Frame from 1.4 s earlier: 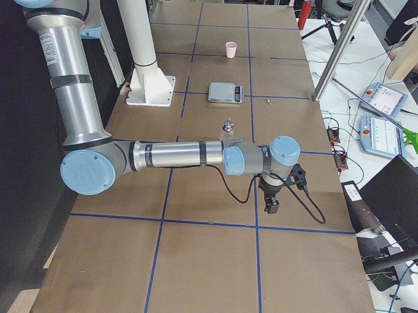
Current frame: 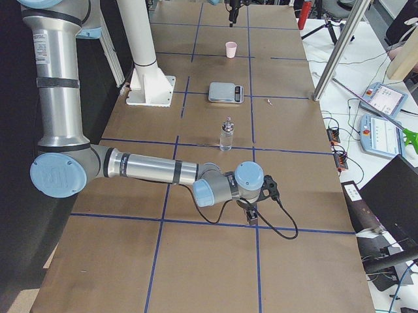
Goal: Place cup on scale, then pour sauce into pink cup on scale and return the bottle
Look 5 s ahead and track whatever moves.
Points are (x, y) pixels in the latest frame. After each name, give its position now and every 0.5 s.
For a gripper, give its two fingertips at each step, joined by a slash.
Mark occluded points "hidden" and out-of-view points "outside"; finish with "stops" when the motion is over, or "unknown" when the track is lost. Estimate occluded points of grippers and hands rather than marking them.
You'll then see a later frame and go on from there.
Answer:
pink cup: (231, 50) (231, 50) (231, 50) (232, 49) (233, 49) (233, 53) (231, 65) (228, 73) (226, 78) (225, 82) (224, 83)
robot's left gripper: (236, 24)/(233, 28) (229, 38)/(227, 42) (231, 41)/(229, 45) (233, 43)/(231, 47) (235, 45)/(234, 47) (237, 47)/(237, 48) (230, 68)/(230, 68) (224, 76)/(224, 76) (225, 77)/(225, 77) (226, 76)/(227, 79) (227, 72)/(228, 76)
robot's right gripper: (242, 199)/(250, 220) (240, 194)/(247, 214) (237, 193)/(245, 213) (236, 191)/(245, 212) (238, 184)/(244, 205) (240, 172)/(244, 193) (237, 159)/(241, 179) (238, 148)/(242, 168) (238, 136)/(242, 155) (228, 124)/(230, 143) (213, 117)/(214, 135)

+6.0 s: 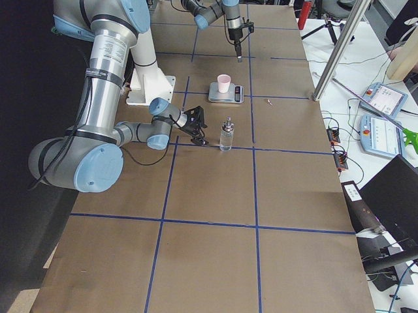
clear glass sauce bottle with metal spout: (227, 136) (227, 136) (227, 136) (227, 136) (227, 136) (227, 136) (227, 136) (227, 134) (230, 127) (232, 119) (234, 110)
robot's left gripper: (241, 59)/(242, 62) (248, 48)/(247, 53) (251, 44)/(250, 48) stops
robot's right gripper: (206, 129)/(208, 144) (214, 130)/(215, 144) (218, 131)/(219, 145) (221, 131)/(221, 145) (223, 130)/(223, 143) (224, 133)/(225, 146) (229, 133)/(229, 146) (231, 134)/(232, 144) (235, 125)/(237, 133) (236, 116)/(239, 124) (236, 105)/(240, 113)

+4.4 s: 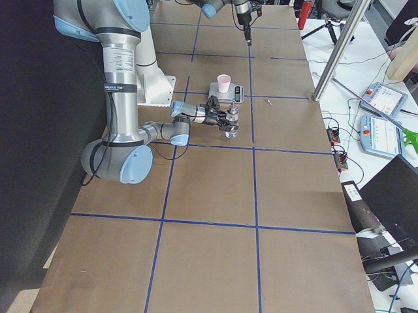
clear glass sauce bottle with metal spout: (232, 122) (233, 113) (235, 104) (236, 96) (235, 94) (234, 92) (232, 90) (233, 89) (234, 87) (234, 85) (233, 88)
robot's right gripper: (236, 119)/(239, 126) (236, 108)/(240, 116) (236, 101)/(240, 108) (238, 97)/(243, 101) (238, 97)/(243, 95) (234, 98)/(240, 92) (234, 97)/(239, 88) (235, 95)/(240, 86) stops

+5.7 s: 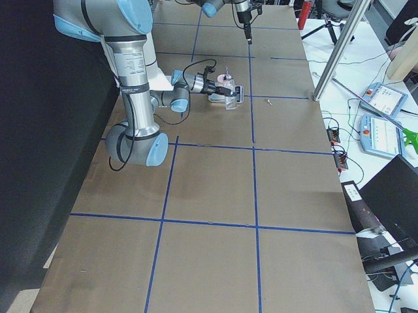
clear glass sauce bottle with metal spout: (230, 92) (229, 106) (227, 121) (227, 126) (226, 129) stops
robot's right gripper: (233, 96)/(237, 95) (231, 106)/(234, 112) (231, 121)/(233, 129) (231, 126)/(232, 135) (230, 130)/(231, 139) (230, 129)/(231, 139) (229, 128)/(230, 140) (227, 126)/(228, 138) (221, 125)/(223, 138) (212, 130)/(214, 142) (208, 144)/(210, 159)

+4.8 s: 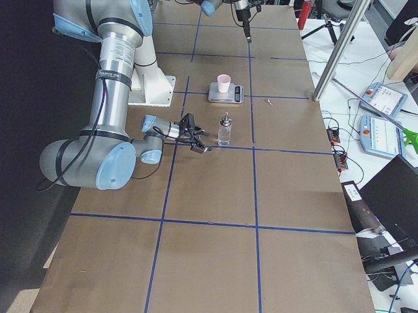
robot's left gripper: (251, 39)/(251, 43) (251, 39)/(251, 43) (251, 39)/(251, 44) (252, 37)/(251, 42) (257, 22)/(255, 27) (255, 8)/(251, 13) (249, 7)/(246, 12) (249, 5)/(246, 11) (246, 6)/(244, 11) (244, 7)/(242, 12) (243, 4)/(241, 9)
robot's right gripper: (210, 137)/(212, 150) (209, 148)/(212, 164) (223, 157)/(226, 173) (241, 163)/(243, 181) (256, 165)/(257, 184) (252, 170)/(252, 190) (255, 169)/(255, 189) (259, 170)/(259, 190) (252, 181)/(257, 200) (245, 191)/(253, 211) (238, 200)/(245, 222)

